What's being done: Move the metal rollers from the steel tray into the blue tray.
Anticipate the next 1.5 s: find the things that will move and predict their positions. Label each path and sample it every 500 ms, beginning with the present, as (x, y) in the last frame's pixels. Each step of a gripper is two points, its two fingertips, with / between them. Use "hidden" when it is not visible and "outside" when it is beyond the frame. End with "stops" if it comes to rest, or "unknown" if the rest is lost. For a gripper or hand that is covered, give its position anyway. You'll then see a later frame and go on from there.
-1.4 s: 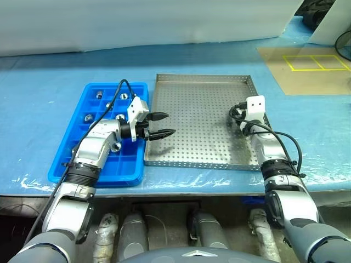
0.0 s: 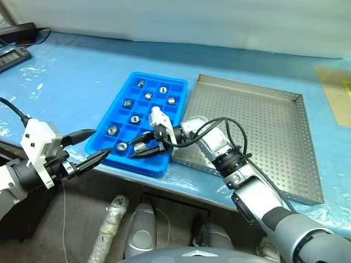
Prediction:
metal roller: (140, 147) (157, 150) (156, 158) (148, 158)
left gripper: (97, 130)/(112, 148) (105, 125)/(121, 142) (117, 122)/(129, 140) (146, 105)/(157, 118)
right gripper: (129, 144)/(130, 157) (147, 146)/(149, 158) (153, 134)/(151, 154) (196, 85)/(180, 96)

